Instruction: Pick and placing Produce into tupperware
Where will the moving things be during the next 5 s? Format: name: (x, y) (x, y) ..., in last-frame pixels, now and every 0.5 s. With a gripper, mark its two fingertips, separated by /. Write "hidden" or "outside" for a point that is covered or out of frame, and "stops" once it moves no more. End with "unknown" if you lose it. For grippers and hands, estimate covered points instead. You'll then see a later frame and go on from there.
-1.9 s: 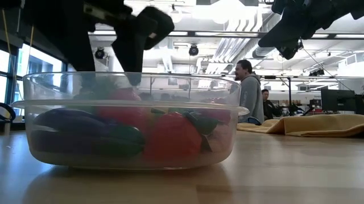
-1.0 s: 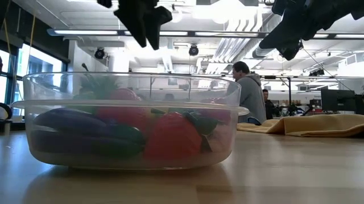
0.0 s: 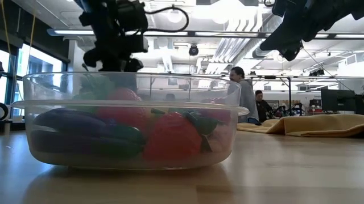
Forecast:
robot's left gripper: (135, 94)/(127, 94) (137, 97)/(129, 98) (138, 97)/(131, 98) (137, 99)/(129, 102) (129, 110)/(119, 112) (125, 117)/(116, 119) (126, 128)/(116, 128) (127, 129)/(118, 130) (125, 129)/(122, 129) (134, 112)/(131, 112) (159, 30)/(156, 29)

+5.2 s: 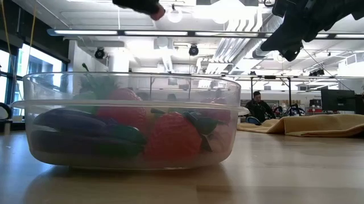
robot's left gripper: (162, 14)/(158, 12) (162, 62)/(154, 61) (151, 92)/(142, 91) (155, 92)/(135, 90) (132, 55)/(122, 54) (130, 74)/(124, 75) (127, 97)/(123, 98) (125, 108)/(118, 110) (124, 112)/(116, 113) (117, 114)/(108, 115) (114, 122)/(106, 123)
robot's right gripper: (261, 49)/(261, 49) (261, 49)/(261, 49) (262, 51)/(262, 51) (262, 51)/(262, 51) (263, 52)/(263, 52) (265, 55)/(265, 55) stops

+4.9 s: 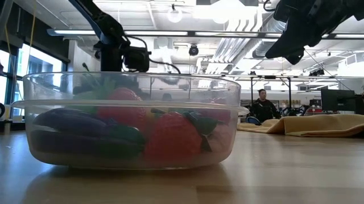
red toy tomato: hidden hidden hidden hidden hidden hidden hidden hidden hidden (166, 2) (167, 26)
robot's left gripper: (115, 121)/(106, 122) (114, 123)/(106, 124) (112, 128)/(103, 129) (111, 128)/(102, 129) (111, 128)/(102, 129) (110, 128)/(102, 129) (109, 126)/(102, 126) (146, 96)/(138, 96) (189, 8)/(181, 5) outside (179, 46)/(159, 38)

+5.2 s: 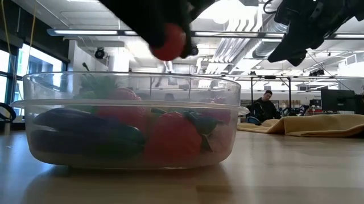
red toy tomato: (167, 42) (155, 73) (140, 109) stops
robot's left gripper: (179, 61)/(158, 55) (173, 88)/(150, 86) (179, 93)/(143, 91) (180, 71)/(148, 65) outside outside outside outside outside outside outside

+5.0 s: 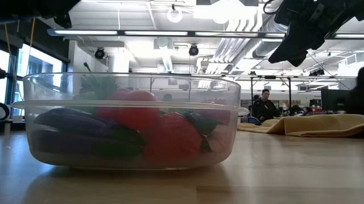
robot's left gripper: outside (92, 22)/(92, 22) (95, 44)/(94, 44) (95, 51)/(95, 51) stops
robot's right gripper: (269, 61)/(269, 61) (269, 61)/(269, 61) (269, 61)/(269, 61) (269, 61)/(269, 61) (259, 47)/(259, 47) outside outside outside outside outside (284, 27)/(284, 27)

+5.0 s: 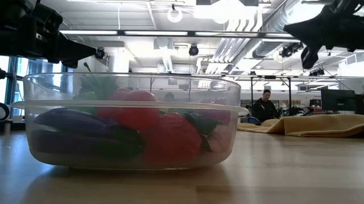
robot's right gripper: (284, 27)/(284, 27) (283, 58)/(283, 58) stops

